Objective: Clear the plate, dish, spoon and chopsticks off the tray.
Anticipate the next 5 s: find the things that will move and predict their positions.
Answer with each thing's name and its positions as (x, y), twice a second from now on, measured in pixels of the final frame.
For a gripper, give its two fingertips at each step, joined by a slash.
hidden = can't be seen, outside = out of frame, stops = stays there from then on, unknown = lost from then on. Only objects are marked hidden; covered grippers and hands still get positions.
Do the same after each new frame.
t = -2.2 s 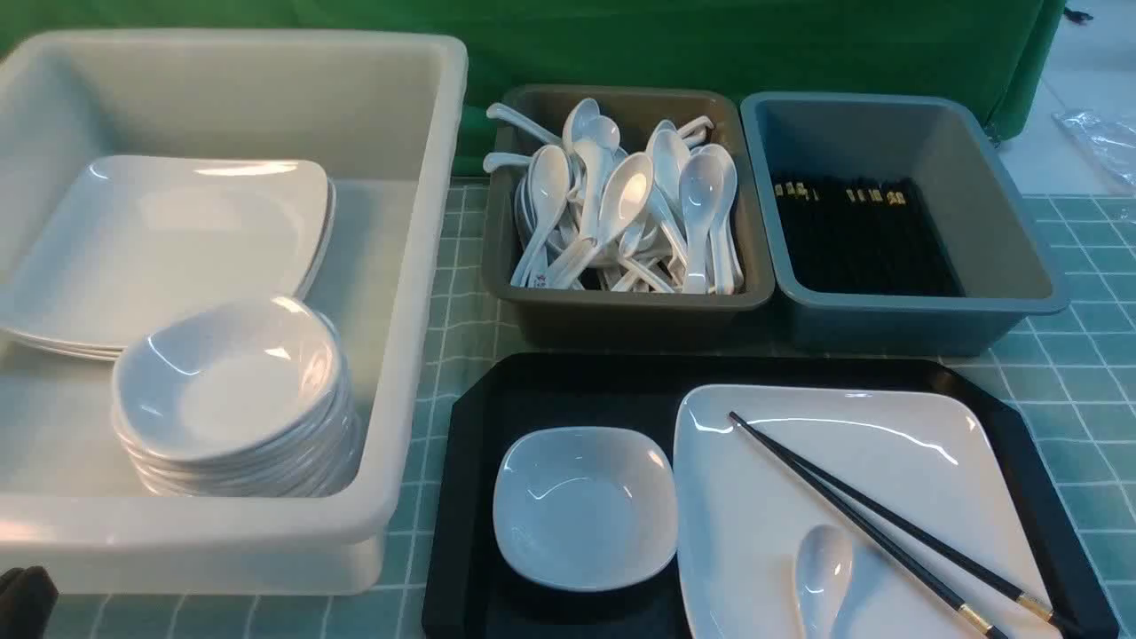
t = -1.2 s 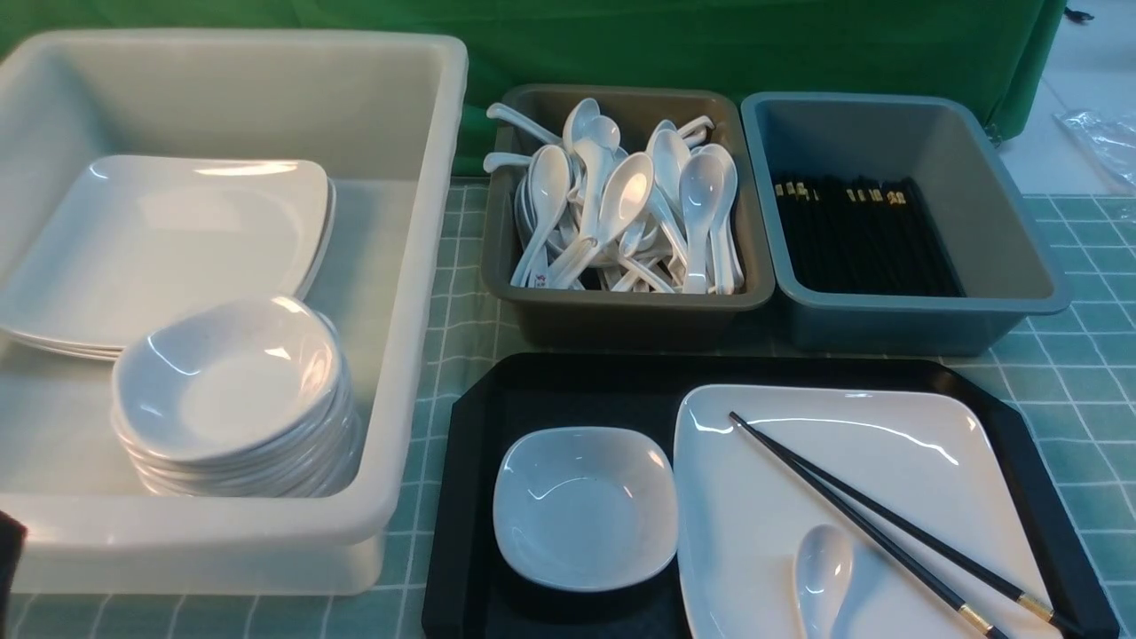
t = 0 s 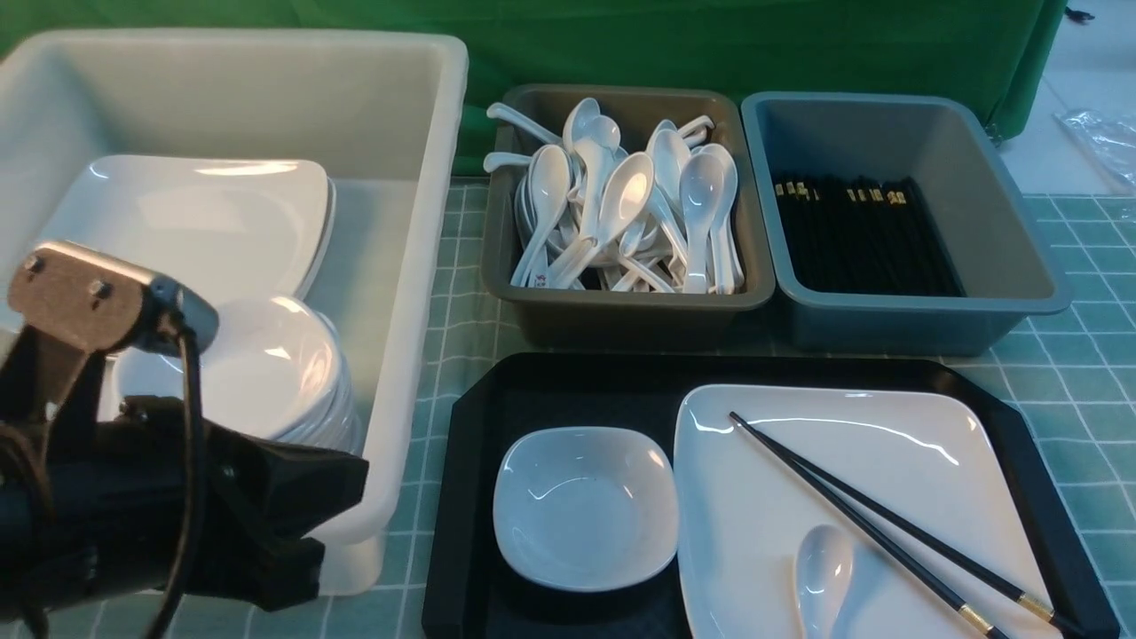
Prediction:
pair of black chopsticks: (893, 531) (893, 531) (893, 531) (893, 531) (893, 531) (900, 433) (909, 309) (896, 150) (893, 217) (893, 236) (893, 236)
robot's left gripper: (349, 476)/(351, 477) (368, 471)/(370, 472) (383, 493)/(385, 496) (332, 504)/(334, 507) (331, 504)/(333, 507) (331, 504)/(333, 508) (307, 353)/(309, 356) (314, 371)/(317, 373) (311, 372)/(314, 375) (313, 389)/(316, 392) (315, 397)/(318, 400)
robot's right gripper: outside outside (988, 571)/(1017, 550) (906, 582)/(954, 526) (895, 565)/(937, 519) (923, 562)/(934, 550) (888, 308)/(905, 299) (884, 124)/(901, 126) (918, 158)/(947, 157) (925, 450)/(965, 442) (793, 603)/(867, 594)

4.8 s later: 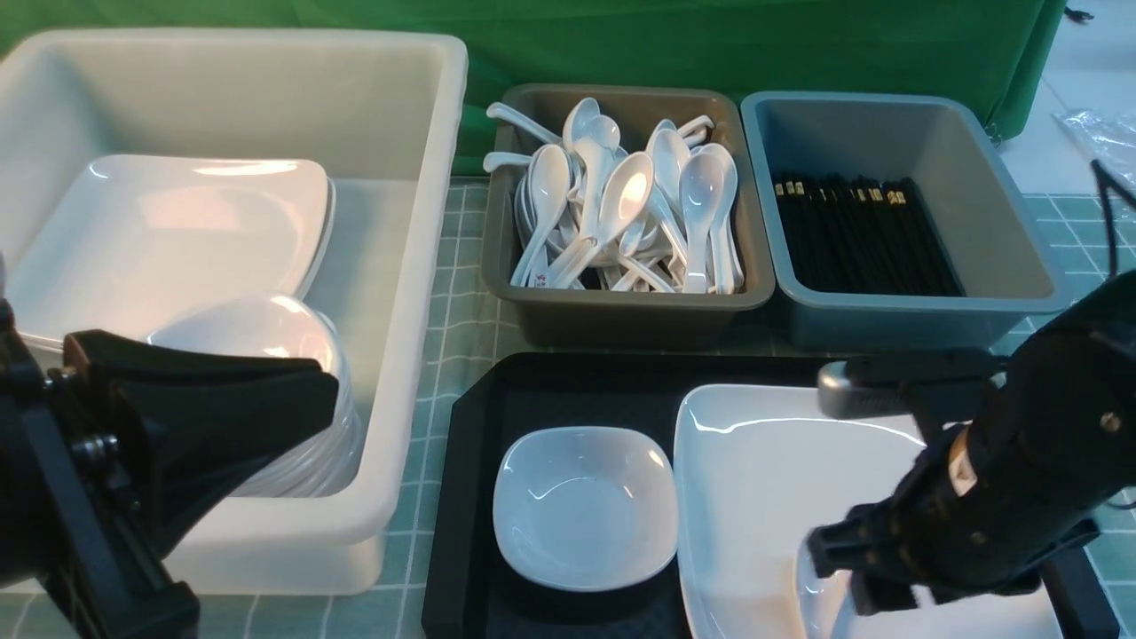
white soup spoon: (822, 587) (822, 587) hidden (804, 584) (760, 418) (705, 150) (709, 210) stops
robot's left gripper: (314, 394)/(317, 397) (318, 401)/(320, 404) (318, 401)/(320, 404) (318, 401)/(320, 404) (307, 386)/(310, 389) (290, 351)/(293, 354) (286, 353)/(289, 356) (295, 398)/(297, 401) (298, 398)/(301, 401) stops
robot's right gripper: (855, 593)/(927, 583) outside/(857, 630) outside/(849, 633) (796, 637)/(831, 631) (774, 530)/(808, 520) (691, 144)/(720, 142) (700, 156)/(746, 153) (809, 453)/(839, 432) outside/(750, 598) outside/(743, 622) outside/(747, 636)

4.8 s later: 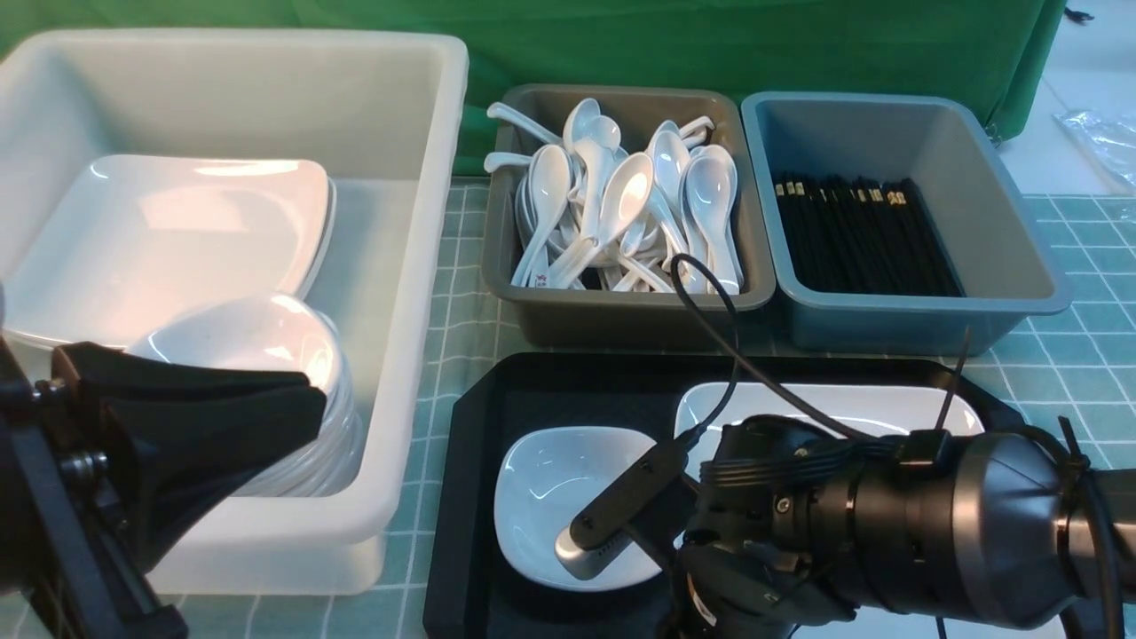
large white square plate: (856, 527) (873, 518) (905, 456) (625, 347) (345, 237) (117, 163) (117, 178) (128, 195) (138, 214) (155, 235) (164, 244)
robot's left gripper: (301, 405)/(303, 408) (301, 405)/(303, 408) (296, 406)/(298, 409) (96, 391)/(100, 394) outside outside outside outside outside outside outside
robot's right gripper: outside/(743, 631) outside/(765, 620) (803, 485)/(812, 476) (684, 233)/(692, 223) (182, 67)/(184, 52) (160, 241)/(158, 230) (165, 245)/(164, 234) (180, 266)/(180, 256) (178, 267)/(178, 247) (168, 273)/(179, 218) (182, 266)/(209, 214)

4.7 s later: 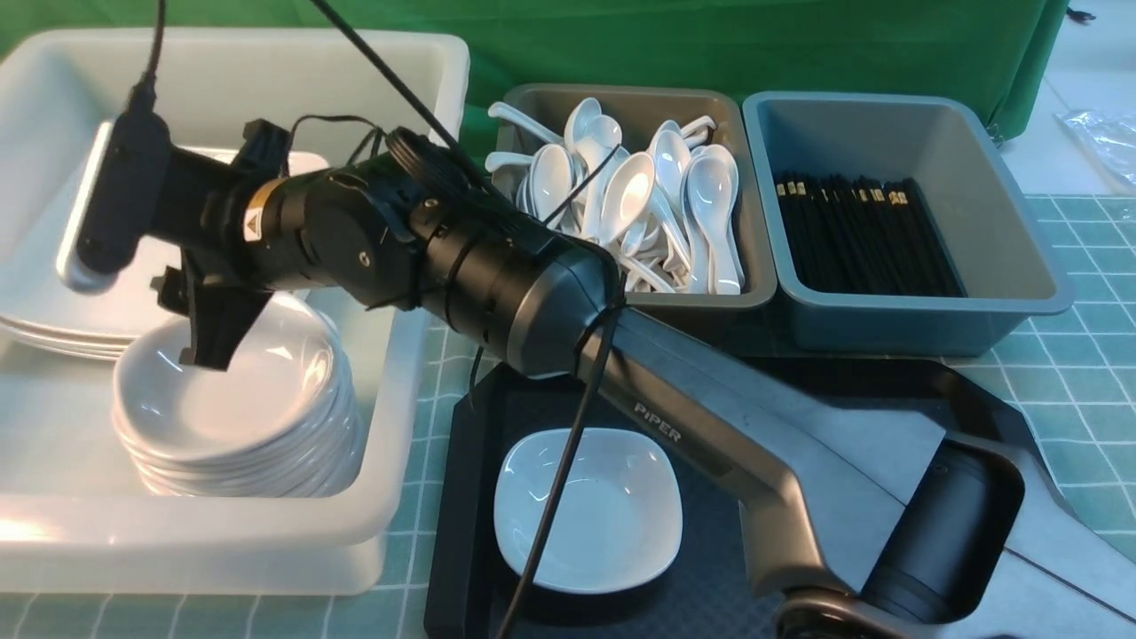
small white dish: (586, 508) (586, 508) (586, 508) (586, 508) (586, 508) (505, 434) (404, 343) (316, 276) (280, 309) (245, 342) (222, 363)
robot's left gripper: outside outside (230, 493)/(233, 495) (607, 575)/(609, 578) (663, 526)/(704, 572) (640, 527)/(661, 551) (710, 459)/(713, 463) (284, 355)/(287, 358) (238, 381)/(252, 401) (176, 381)/(247, 448) (293, 407)/(294, 408)
robot's right gripper: (168, 286)/(187, 223) (281, 208)/(292, 191) (665, 107)/(667, 105) (1126, 588)/(1131, 584) outside outside outside outside outside outside outside

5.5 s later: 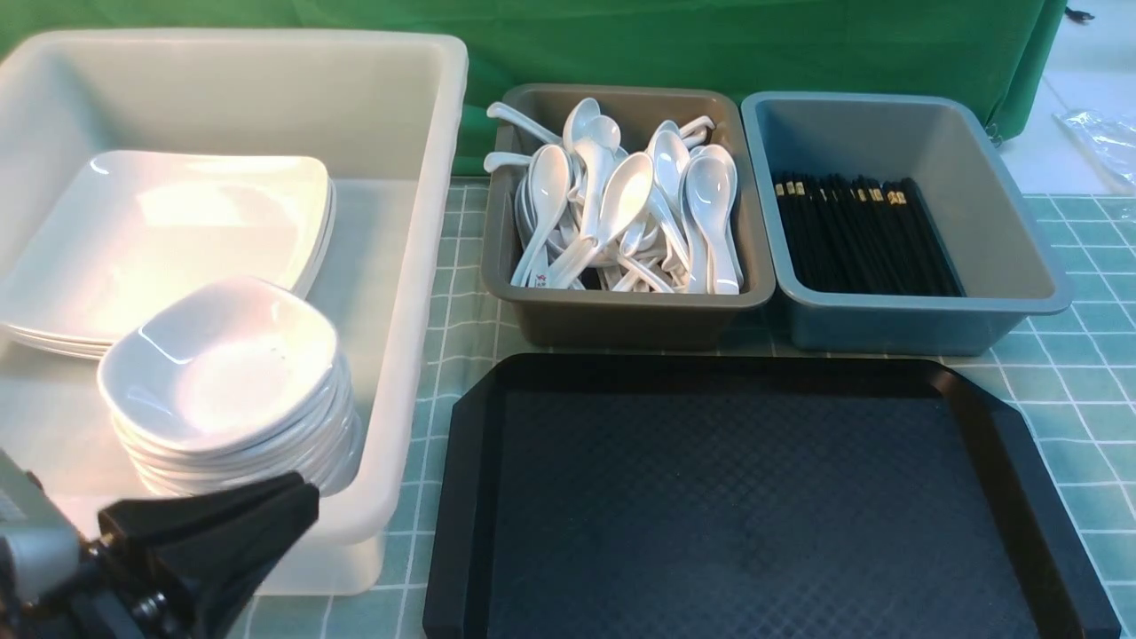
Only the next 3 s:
robot's left gripper: (305, 500)/(307, 502) (312, 581)/(314, 583) (312, 584)/(314, 586) (313, 587)/(314, 589) (150, 484)/(152, 485) (44, 588)/(47, 588) (43, 586)/(46, 586)

